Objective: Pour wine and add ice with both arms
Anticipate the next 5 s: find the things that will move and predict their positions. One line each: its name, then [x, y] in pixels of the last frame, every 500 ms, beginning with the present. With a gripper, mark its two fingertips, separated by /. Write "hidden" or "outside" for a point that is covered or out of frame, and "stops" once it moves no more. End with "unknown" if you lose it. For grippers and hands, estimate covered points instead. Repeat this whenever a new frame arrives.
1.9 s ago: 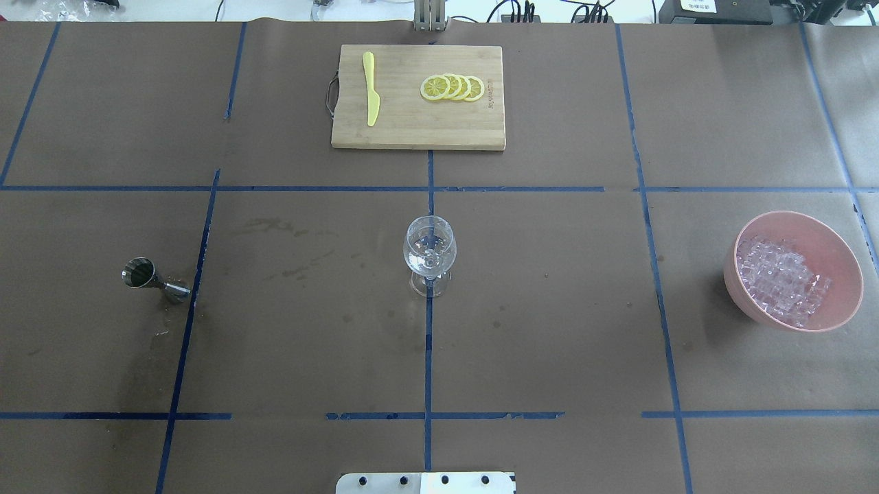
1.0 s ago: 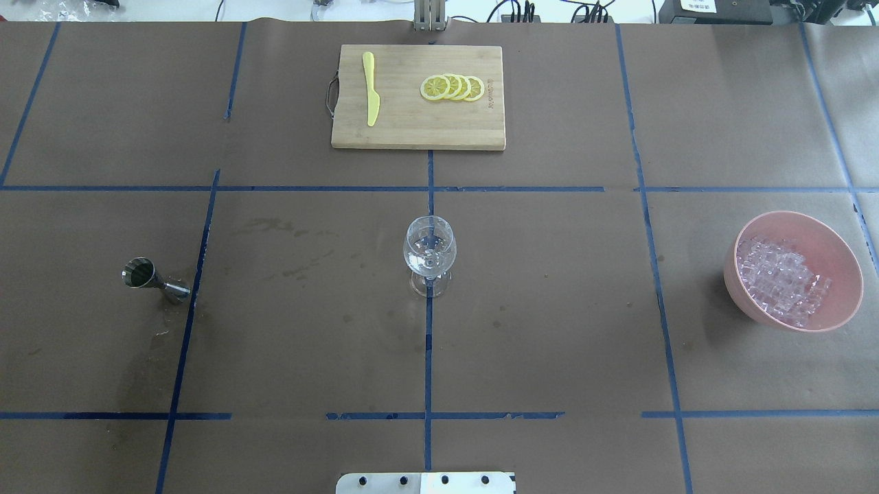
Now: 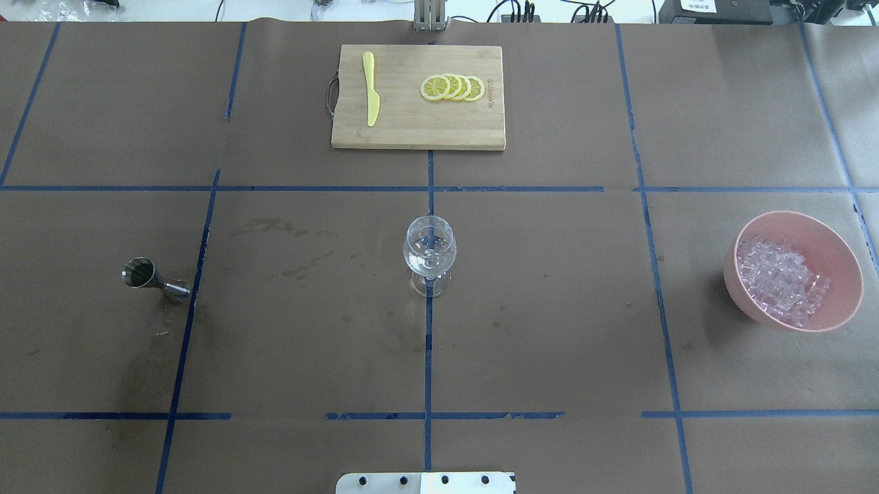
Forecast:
robot's left gripper: outside outside outside [30, 140]/[71, 161] [102, 180]/[150, 195] [115, 221]/[168, 234] [114, 249]/[169, 260] [109, 259]/[163, 268] [119, 271]/[171, 280] [144, 278]/[188, 285] [156, 274]/[181, 278]

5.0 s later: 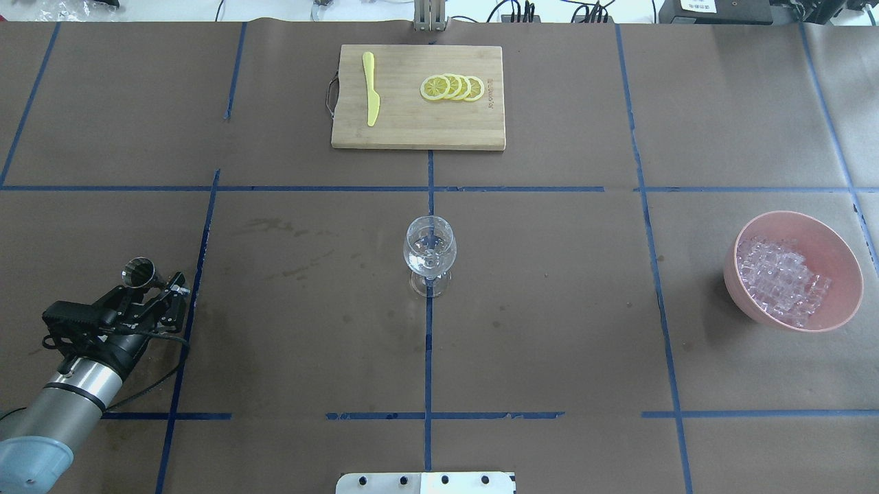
steel jigger: [157, 281] [156, 281] [156, 280] [157, 278] [161, 272] [166, 267] [191, 256] [231, 239] [271, 223] [319, 213] [361, 206]
robot's left gripper: [156, 274]/[181, 278] [154, 273]/[179, 276] [153, 273]/[178, 276] [158, 273]/[171, 275] [155, 267]/[167, 269] [162, 259]/[173, 261] [206, 250]/[217, 253] [237, 226]/[248, 231] [283, 212]/[295, 218] [317, 208]/[329, 215] [355, 202]/[367, 210]

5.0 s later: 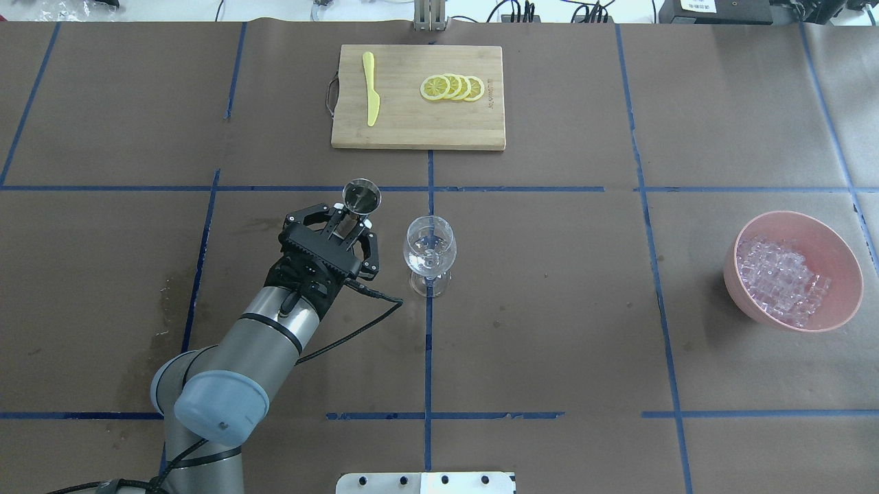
steel jigger: [361, 206] [380, 217] [395, 226] [393, 224] [390, 220] [385, 211] [379, 203] [374, 199] [372, 195] [372, 191] [370, 185]
robot's left gripper: [355, 202]/[367, 210] [370, 202]/[381, 211] [384, 214]/[393, 224] [389, 210]/[396, 221] [385, 205]/[391, 215] [381, 198]/[387, 208] [374, 187]/[380, 197] [372, 184]/[376, 195] [371, 178]/[372, 188] [374, 174]/[374, 184] [372, 167]/[373, 178]

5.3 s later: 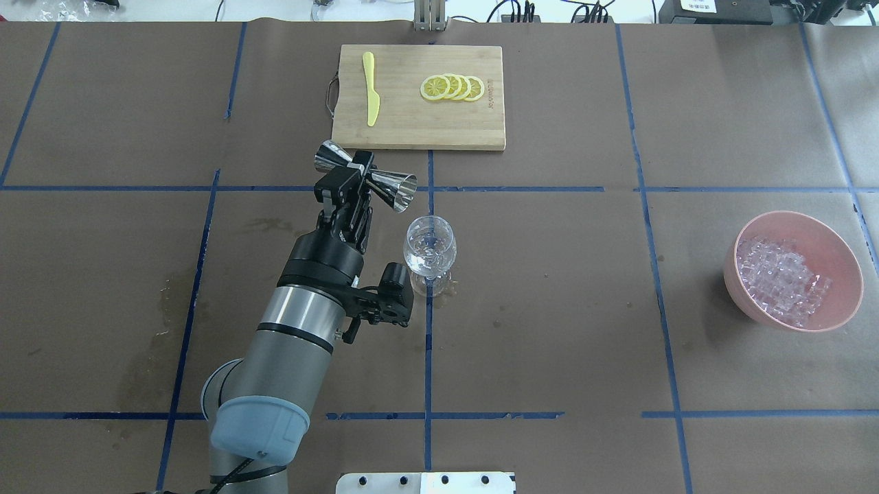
steel jigger: [365, 176] [342, 180] [279, 204] [206, 234] [184, 248] [174, 257] [163, 264] [156, 268] [149, 271] [151, 274] [154, 276]
robot's left gripper: [366, 156]/[369, 167] [347, 157]/[351, 168] [273, 181]/[280, 190] [211, 214]/[222, 224] [203, 236]/[215, 245] [189, 247]/[200, 255] [178, 258]/[188, 264] [169, 263]/[179, 268] [160, 267]/[170, 271] stops

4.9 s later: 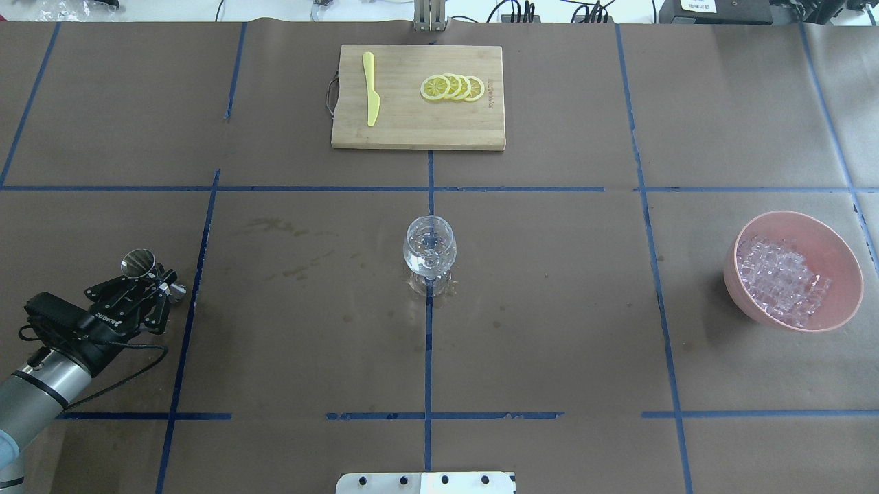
robot's left gripper: [163, 270]/[174, 274] [167, 270]/[178, 275] [166, 271]/[179, 277] [162, 270]/[182, 279] [142, 264]/[186, 284] [130, 250]/[177, 268] [126, 236]/[174, 255] [124, 193]/[168, 222] [61, 129]/[106, 164] outside outside

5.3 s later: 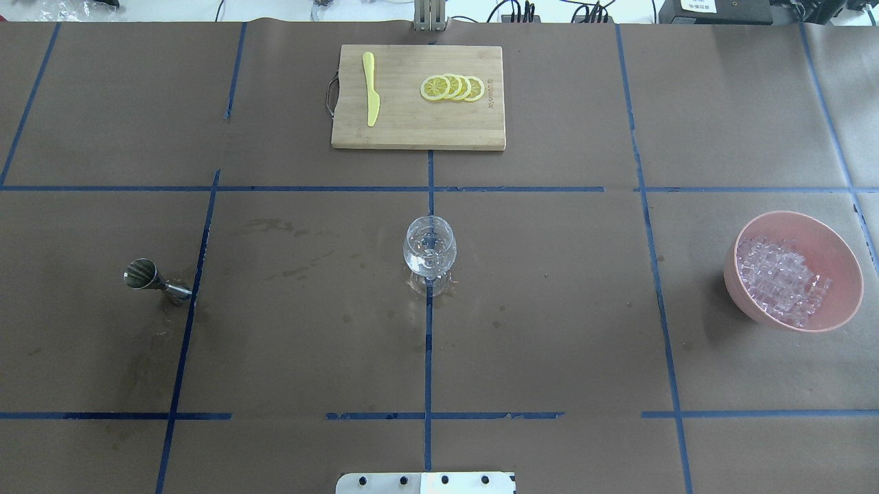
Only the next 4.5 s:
robot's right gripper: outside outside outside outside [813, 222]/[862, 222] [782, 247]/[824, 250] [765, 259]/[799, 261] [764, 263]/[797, 264] [769, 265]/[791, 266] [769, 260]/[782, 260]

